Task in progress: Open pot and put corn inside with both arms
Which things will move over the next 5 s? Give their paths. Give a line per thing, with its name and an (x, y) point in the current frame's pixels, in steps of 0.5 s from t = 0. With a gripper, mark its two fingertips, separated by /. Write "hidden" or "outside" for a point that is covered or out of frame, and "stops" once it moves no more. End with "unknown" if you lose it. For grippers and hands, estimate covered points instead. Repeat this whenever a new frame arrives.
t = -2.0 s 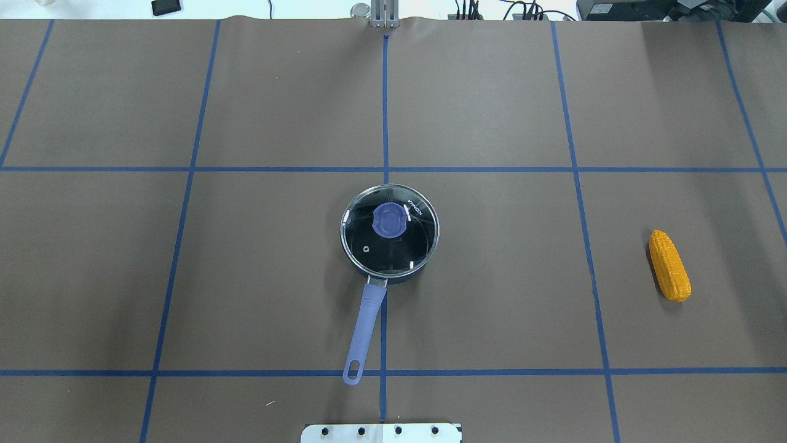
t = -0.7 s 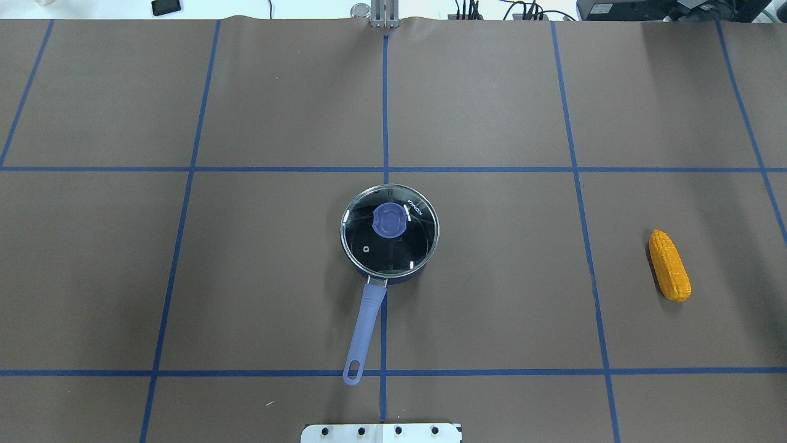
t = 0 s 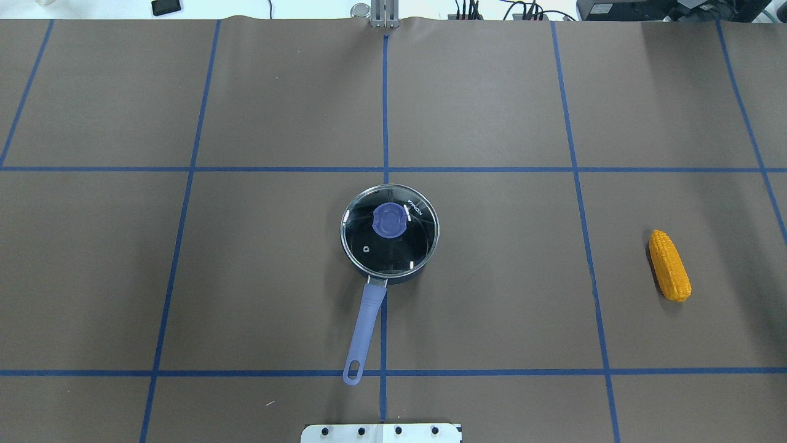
robot's left gripper: outside (26, 100)/(72, 109) (192, 155)/(240, 156) (283, 197)/(333, 203) (327, 223)/(380, 216) (356, 227)/(405, 206) (358, 225)/(406, 205) (355, 213)/(405, 203) (360, 221)/(411, 215) (367, 229)/(413, 224) (373, 229)/(413, 227)

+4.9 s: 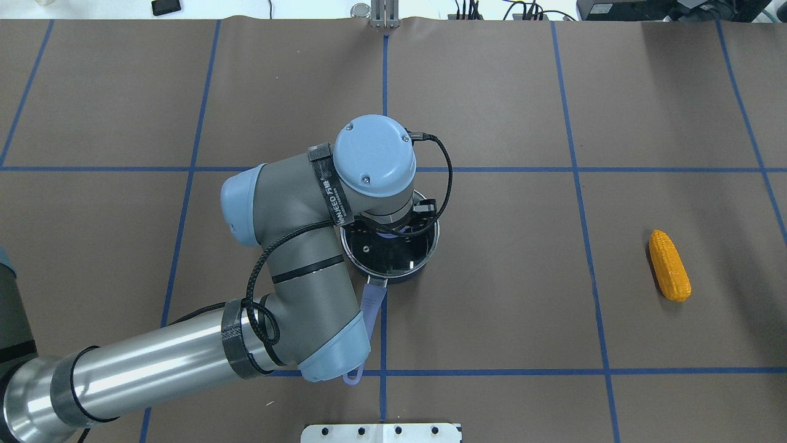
glass lid with blue knob: (390, 230) (392, 229) (394, 228) (372, 223) (287, 205) (202, 187) (140, 193) (102, 220) (92, 236) (98, 242) (103, 246)
robot's left gripper: (372, 229)/(413, 226) (375, 229)/(411, 227) (379, 228)/(412, 227) (372, 221)/(407, 220) (289, 198)/(325, 203) (180, 177)/(214, 187) (109, 179)/(138, 190) (75, 217)/(101, 227) (69, 230)/(93, 240) (75, 237)/(99, 247) (78, 235)/(107, 247)

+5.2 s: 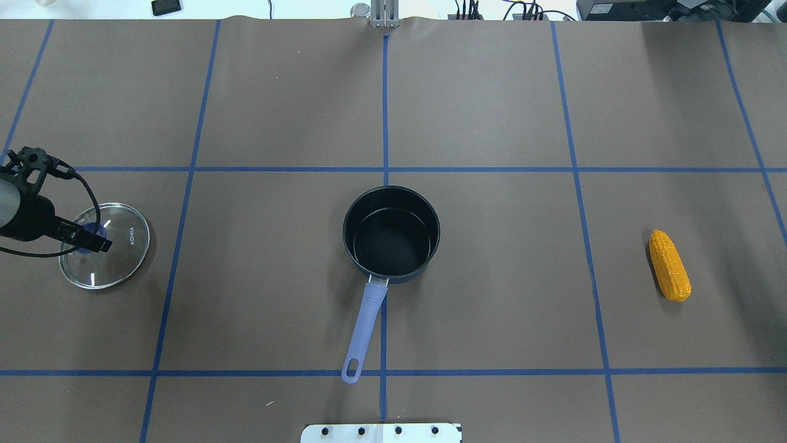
yellow corn cob: (669, 266) (669, 266) (669, 266) (669, 266) (669, 266) (668, 265) (668, 264) (667, 263) (625, 227) (546, 210) (455, 215)
robot's left gripper: (77, 231)/(110, 246) (37, 181)/(78, 196) outside outside outside outside outside outside outside outside outside
robot's right gripper: outside outside (765, 151)/outside (708, 191)/(751, 185) (667, 230)/(711, 227) (654, 256)/(698, 250) (650, 270)/(683, 264) (654, 273)/(674, 269) (631, 241)/(648, 238) (509, 191)/(527, 187) (427, 201)/(448, 199)

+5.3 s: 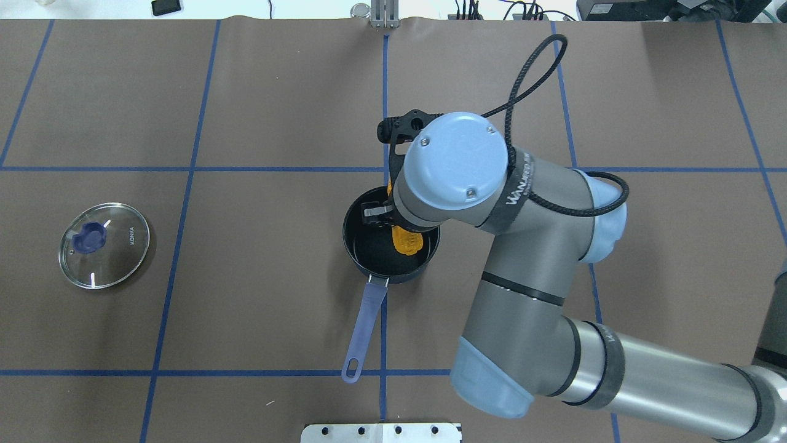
yellow corn cob: (402, 218) (393, 219) (389, 220) (387, 224) (390, 231) (401, 234) (409, 233) stops
robot's right gripper: (392, 221)/(414, 218) (380, 227)/(400, 224) (380, 220)/(399, 218) (378, 226)/(397, 224) (383, 234)/(402, 232) (383, 237)/(412, 233) (401, 209)/(451, 205) (526, 130)/(576, 119) (695, 122)/(743, 104) outside outside

